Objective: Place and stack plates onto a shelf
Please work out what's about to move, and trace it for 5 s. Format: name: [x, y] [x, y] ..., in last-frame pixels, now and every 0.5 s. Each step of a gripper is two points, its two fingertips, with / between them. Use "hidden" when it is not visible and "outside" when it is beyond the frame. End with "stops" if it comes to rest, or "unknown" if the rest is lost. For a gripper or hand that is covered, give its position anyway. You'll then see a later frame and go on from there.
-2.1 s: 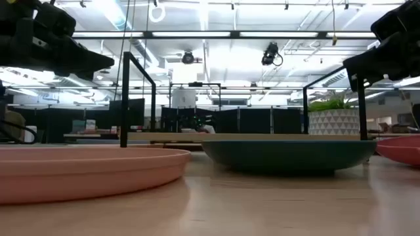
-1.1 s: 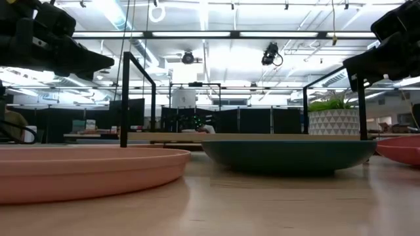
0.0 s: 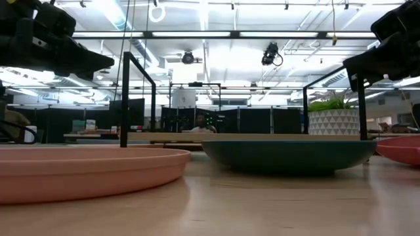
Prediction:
red plate: [410, 151] [410, 151] [410, 151] [410, 151] [410, 151] [410, 151] [410, 151] [410, 150] [408, 142] [392, 109] [304, 73]
robot's left gripper: [112, 62]/[112, 62] [114, 41]/[114, 41] [111, 18]/[111, 18] outside [124, 9]/[120, 2] [123, 5]/outside [123, 8]/[120, 2] stops
robot's right gripper: [343, 65]/[343, 65] [338, 59]/[338, 59] [336, 18]/[335, 19] [338, 68]/[337, 68] [389, 79]/[389, 79] outside outside outside outside outside [356, 39]/[354, 39]

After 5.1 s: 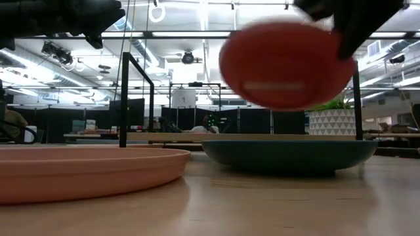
red plate: [287, 66] [277, 112] [276, 123] stops
dark green plate: [289, 157] [289, 157] [289, 157] [289, 157] [289, 157] [290, 157] [294, 150] [272, 60] [270, 89] [274, 108] [278, 116]
robot's left gripper: [124, 11]/[121, 4] [124, 11]/[121, 5] [124, 12]/[121, 5] [125, 14]/[121, 8] [125, 17]/[121, 10] [125, 18]/[121, 11] [125, 18]/[121, 11] [125, 18]/[121, 11] [125, 18]/[121, 11] [125, 25]/[122, 19] [125, 25]/[122, 18]
robot's right gripper: [337, 63]/[335, 64] [308, 108]/[307, 108] [309, 119]/[304, 117] [326, 89]/[309, 91] [367, 102]/[336, 101] [379, 152]/[348, 146] [377, 147]/[375, 147] [340, 14]/[338, 14] [301, 87]/[299, 87] [296, 99]/[295, 99] [301, 111]/[299, 110]

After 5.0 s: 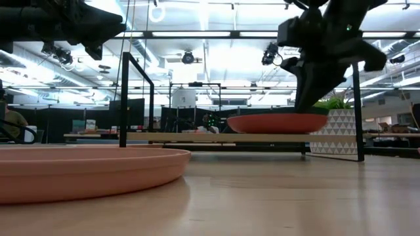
salmon pink plate: [79, 174] [79, 174] [79, 174] [79, 174] [79, 174] [80, 171] [129, 107] [196, 53] [194, 103] [186, 116] [182, 127]
robot's left gripper: [125, 25]/[122, 18] [124, 25]/[119, 18] [113, 7]/outside [105, 34]/[88, 19] [91, 109]/[62, 83] [68, 183]/[46, 188] [109, 19]/[109, 18] [205, 40]/[205, 39] [180, 105]/[180, 105] [183, 121]/[182, 121] [192, 116]/[191, 118]
robot's right gripper: [301, 111]/[299, 110] [295, 83]/[291, 83] [311, 79]/[307, 79] [309, 94]/[305, 91] [287, 68]/[285, 66] [278, 58]/[276, 57] [278, 57]/[276, 56] [292, 53]/[290, 54] [307, 45]/[305, 47] [309, 46]/[307, 47] [313, 56]/[311, 58]

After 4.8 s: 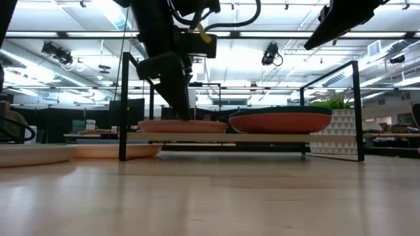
magenta plate: hidden hidden hidden hidden [415, 157] [387, 119] [373, 90] [358, 62] [338, 43] [306, 30] [290, 73]
robot's left gripper: [189, 119]/[189, 120] [212, 87]/[210, 87] [217, 66]/[209, 63] [217, 62]/[208, 60] [219, 61]/[208, 60] [230, 49]/[215, 51] [281, 55]/[258, 85] [299, 66]/[281, 95] [291, 76]/[288, 81] [255, 51]/[253, 55] [254, 92]/[253, 95]
robot's right gripper: [309, 46]/[307, 48] [307, 82]/[303, 81] [399, 110]/[384, 113] outside outside [374, 120]/[373, 120] [347, 110]/[346, 111] [326, 97]/[326, 98] [320, 68]/[316, 77] outside/[327, 9] outside/[332, 4]

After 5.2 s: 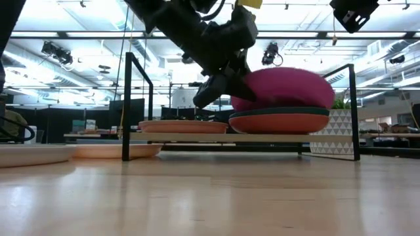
magenta plate: [282, 92] [280, 106] [280, 110] stops
beige plate: [28, 155] [28, 155] [28, 155] [28, 155] [28, 155] [28, 155] [52, 134] [105, 88] [157, 41] [196, 89] [189, 113]
peach plate: [115, 151] [115, 151] [115, 151] [115, 151] [115, 151] [115, 151] [118, 151] [124, 151] [130, 151] stops
robot's left gripper: [258, 88]/[256, 96] [265, 82]/[262, 88] [248, 35]/[245, 32] [127, 51]/[114, 30] [6, 89]/outside [0, 138]/[3, 143] [12, 158]/[11, 164] [10, 115]/[10, 115] outside [191, 89]/[191, 89] [187, 112]/[187, 112]
robot's right gripper: outside/[332, 6] outside/[333, 8] [342, 11]/[333, 19] [317, 33]/[309, 37] [292, 30]/[286, 28] [279, 33]/[274, 32] [278, 33]/[273, 33] [279, 33]/[274, 33] [283, 41]/[278, 43] [291, 55]/[287, 58] [300, 59]/[297, 62]

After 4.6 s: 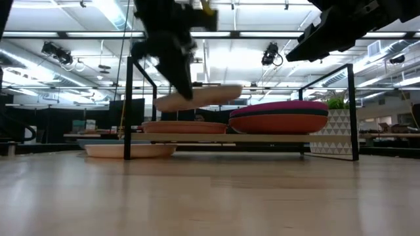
beige plate: [198, 98] [188, 116] [184, 123] [184, 123] [184, 123] [184, 123] [185, 123] [186, 123] [190, 123] stops
peach plate: [131, 151] [131, 151] [131, 151] [131, 151] [131, 151] [131, 151] [128, 151] [105, 140] [70, 116] [132, 78] [195, 78]
wooden shelf with black frame: [239, 132] [239, 132] [239, 132] [239, 132] [239, 132] [239, 132] [239, 132] [240, 132] [245, 132] stops
robot's left gripper: [190, 99]/[190, 99] [186, 112]/[185, 113] [190, 48]/[184, 42] [108, 44]/[99, 41] [81, 108]/[76, 109] [89, 143]/[85, 146] [93, 152]/[85, 158] [84, 150]/[84, 150] [48, 90]/[47, 89] [82, 22]/[81, 21] [196, 57]/[195, 57]
robot's right gripper: [292, 56]/[288, 58] [301, 58]/[297, 61] [299, 59]/[296, 61] [299, 58]/[295, 60] [294, 50]/[290, 51] [296, 50]/[292, 51] [301, 48]/[296, 51] stops

